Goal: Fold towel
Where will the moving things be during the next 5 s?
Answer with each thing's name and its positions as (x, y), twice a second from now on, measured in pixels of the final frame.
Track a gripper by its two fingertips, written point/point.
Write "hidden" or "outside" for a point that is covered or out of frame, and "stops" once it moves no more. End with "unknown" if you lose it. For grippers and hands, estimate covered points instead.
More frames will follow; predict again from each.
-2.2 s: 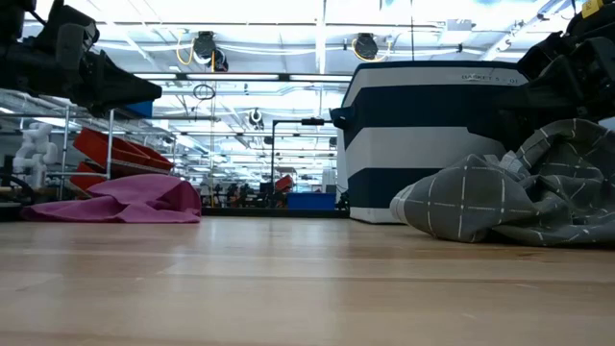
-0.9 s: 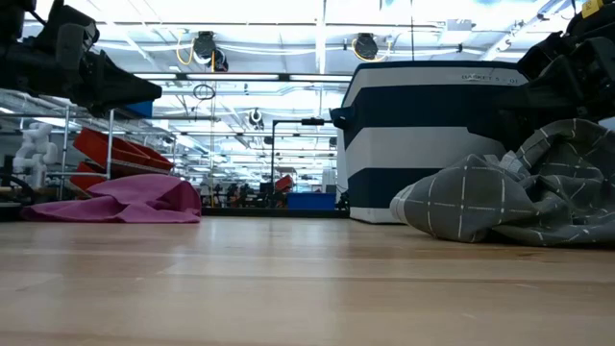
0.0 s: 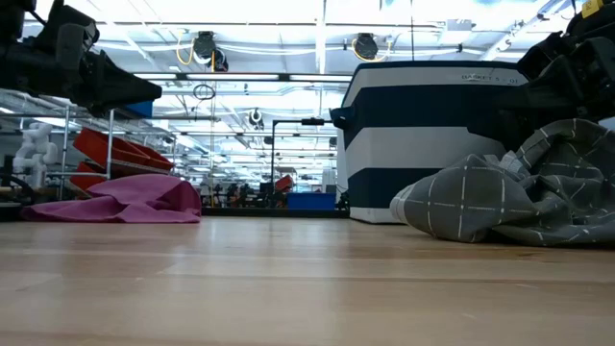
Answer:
robot's left gripper: (160, 93)/(160, 91) (160, 93)/(160, 91) (160, 93)/(160, 91) (160, 93)/(160, 91) (160, 93)/(160, 91) (160, 93)/(160, 91) (160, 92)/(160, 90) outside outside (294, 23)/(295, 19) outside

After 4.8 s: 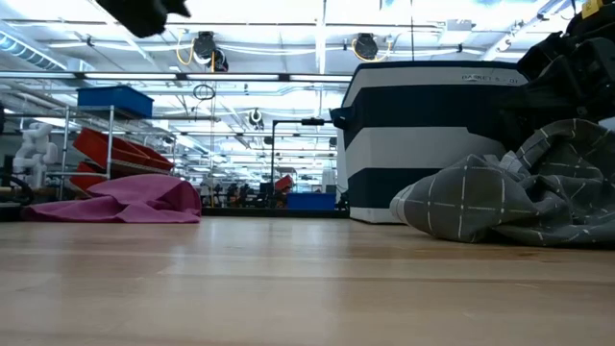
robot's left gripper: outside outside (274, 68)/(275, 66) (297, 6)/(298, 2) outside outside outside (214, 66)/(215, 64) (250, 103)/(249, 101) (296, 130)/(296, 128) (315, 151)/(316, 149)
robot's right gripper: (484, 117)/(464, 138) (484, 117)/(464, 138) (484, 117)/(464, 138) (479, 79)/(458, 105) outside/(468, 32) outside outside outside (450, 40)/(419, 72) (484, 95)/(446, 124) (497, 140)/(457, 161)

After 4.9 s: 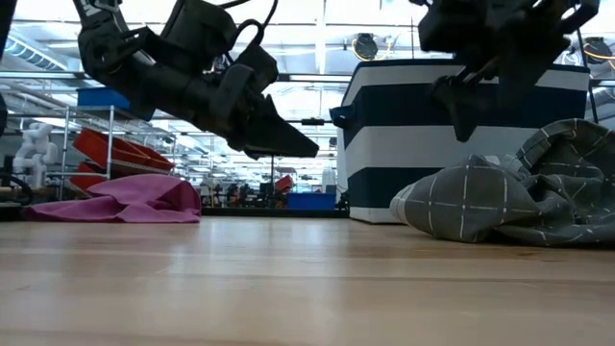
grey checked towel: (527, 192) (527, 194) (507, 179) (488, 163) (469, 147) (449, 129) (446, 123) (448, 120) (444, 116) (420, 109) (410, 102)
robot's left gripper: (315, 151)/(315, 149) (315, 151)/(316, 149) (317, 147)/(317, 145) (335, 85)/(334, 80) (337, 62)/(333, 50) (341, 47)/(341, 38) outside outside outside outside outside
robot's right gripper: (495, 131)/(456, 154) (497, 196)/(458, 202) (470, 204)/(469, 204) (396, 102)/(396, 102) (385, 12)/(385, 12) outside outside outside outside outside outside

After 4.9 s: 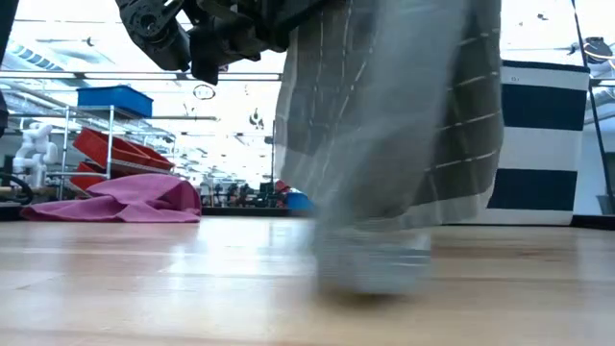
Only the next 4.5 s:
grey checked towel: (394, 101) (476, 104) (483, 104) (480, 104) (486, 111) (421, 122) (355, 133) (291, 148) (240, 163) (229, 167)
robot's left gripper: outside (345, 35)/(341, 31) (335, 92)/(331, 89) (304, 145)/(300, 142) (304, 157)/(304, 157) (248, 92)/(248, 92) outside outside outside outside
robot's right gripper: outside outside outside outside outside outside outside (459, 172)/(454, 171) (462, 232)/(452, 230) (472, 218)/(455, 214)

